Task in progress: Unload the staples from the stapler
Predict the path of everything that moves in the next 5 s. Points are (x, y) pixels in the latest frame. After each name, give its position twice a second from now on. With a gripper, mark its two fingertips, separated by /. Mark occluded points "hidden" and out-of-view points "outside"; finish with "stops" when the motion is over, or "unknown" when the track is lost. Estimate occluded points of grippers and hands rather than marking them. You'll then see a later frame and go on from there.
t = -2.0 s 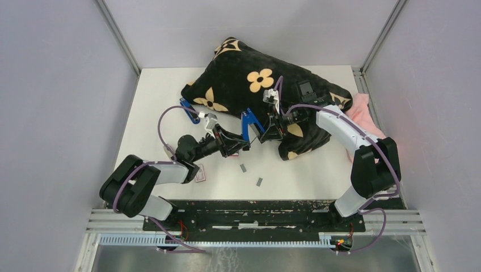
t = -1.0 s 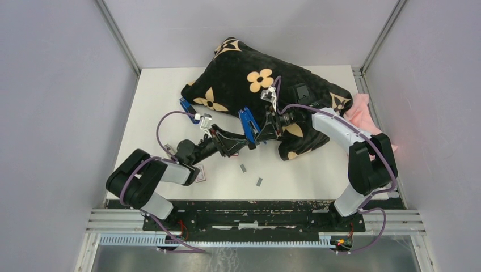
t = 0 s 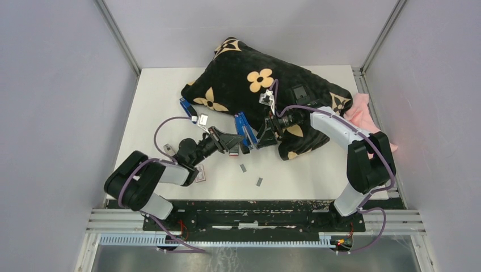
blue stapler: (245, 131) (225, 137) (209, 140) (201, 136) (197, 130) (187, 127) stops
robot's left gripper: (242, 135)/(243, 135) (219, 137)/(221, 136) (208, 143)/(210, 141) (197, 140)/(200, 137) (193, 127)/(196, 124) (180, 127)/(182, 124) (178, 135)/(186, 122) (180, 134)/(189, 119) (178, 131)/(186, 116) (174, 130)/(187, 120) (177, 130)/(190, 122)
robot's right gripper: (256, 146)/(257, 137) (264, 144)/(267, 130) (270, 143)/(274, 126) (269, 145)/(273, 128) stops

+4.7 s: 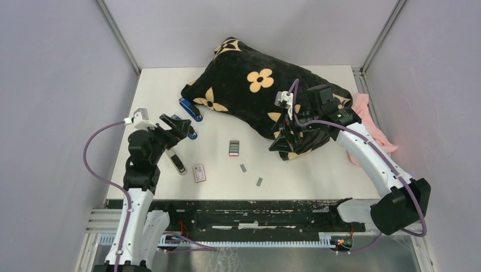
robot's left gripper: (175, 129)/(189, 121) (177, 130)/(190, 122) (177, 130)/(190, 122) (178, 134)/(191, 126) (180, 136)/(193, 128) (176, 144)/(188, 132) (167, 161)/(179, 145) (171, 167)/(182, 151) (176, 164)/(183, 153) (180, 159)/(183, 154) (184, 156)/(187, 151)

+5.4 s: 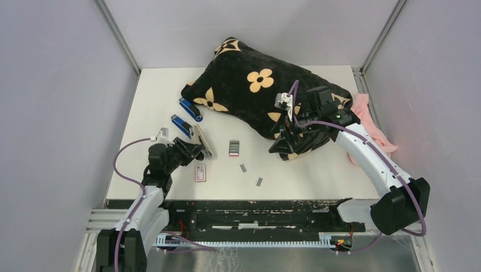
beige and black stapler: (201, 143) (211, 137) (221, 132) (230, 126) (234, 124) (236, 128) (246, 132) (249, 137) stops
robot's left gripper: (199, 149)/(202, 146) (206, 140)/(208, 140) (218, 139)/(220, 140) (228, 133)/(229, 134) (232, 132)/(232, 133) (231, 127)/(232, 131) (206, 122)/(217, 128) (212, 136)/(222, 143) (216, 138)/(225, 146) (220, 140)/(229, 148) (228, 140)/(235, 147)
robot's right gripper: (269, 150)/(271, 133) (265, 151)/(267, 136) (249, 148)/(251, 134) (236, 140)/(238, 131) (234, 141)/(234, 136) (238, 144)/(238, 141) (252, 147)/(252, 142) (256, 149)/(257, 143) stops

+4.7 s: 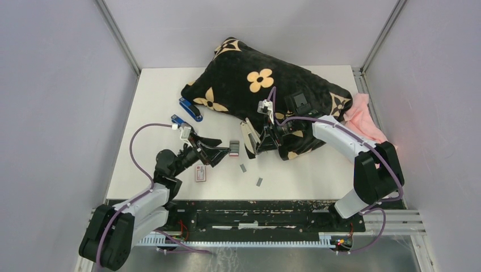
beige and black stapler: (250, 138) (250, 138) (251, 138) (252, 139) (254, 140) (255, 140) (255, 141) (255, 141) (250, 142) (238, 143) (215, 141)
robot's left gripper: (222, 140)/(230, 148) (234, 142)/(241, 148) (252, 144)/(253, 145) (253, 143)/(254, 146) (254, 144)/(255, 146) (249, 147)/(250, 150) (246, 147)/(248, 150) (250, 147)/(252, 150) (253, 145)/(255, 147) (242, 145)/(244, 146) (220, 141)/(223, 141)
robot's right gripper: (257, 149)/(257, 144) (257, 150)/(257, 144) (258, 150)/(258, 144) (258, 150)/(258, 145) (259, 150)/(260, 145) (272, 147)/(272, 139) (278, 142)/(277, 134) (272, 146)/(271, 138) (262, 152)/(261, 145) (262, 159)/(260, 144) (265, 156)/(263, 141)

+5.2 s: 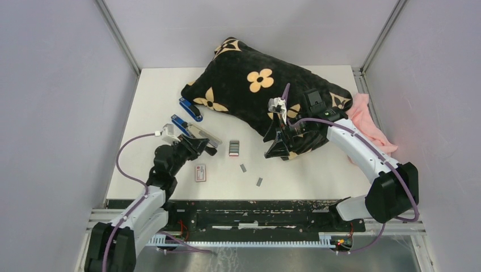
beige and black stapler: (203, 140) (187, 140) (177, 140) (173, 141) (175, 142) (175, 142) (175, 142) (175, 142) hidden hidden (175, 142)
robot's left gripper: (206, 141)/(208, 139) (191, 144)/(193, 141) (179, 148)/(180, 144) (174, 144)/(175, 137) (170, 148)/(172, 134) (169, 147)/(170, 131) (188, 133)/(191, 123) (230, 106)/(239, 98) (238, 104)/(250, 95) (233, 113)/(249, 109) (224, 137)/(241, 142)
robot's right gripper: (265, 155)/(263, 141) (265, 155)/(264, 140) (266, 156)/(264, 141) (266, 156)/(264, 141) (266, 156)/(265, 141) (267, 155)/(266, 140) (267, 155)/(266, 140) (277, 146)/(277, 131) (284, 141)/(287, 126) stops

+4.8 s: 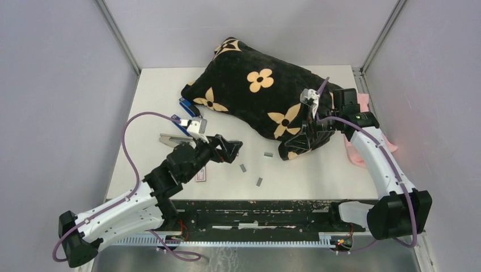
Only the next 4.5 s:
small tray of staples: (234, 148) (234, 148) (234, 148) (234, 148) (234, 148) (233, 148) (234, 148) (243, 153) stops
robot's left gripper: (224, 137)/(241, 141) (230, 141)/(247, 146) (227, 143)/(245, 148) (229, 141)/(241, 142) (229, 144)/(241, 145) (223, 141)/(237, 141) (228, 146)/(241, 146) (241, 147)/(250, 148) (245, 144)/(254, 147) (238, 149)/(246, 152)

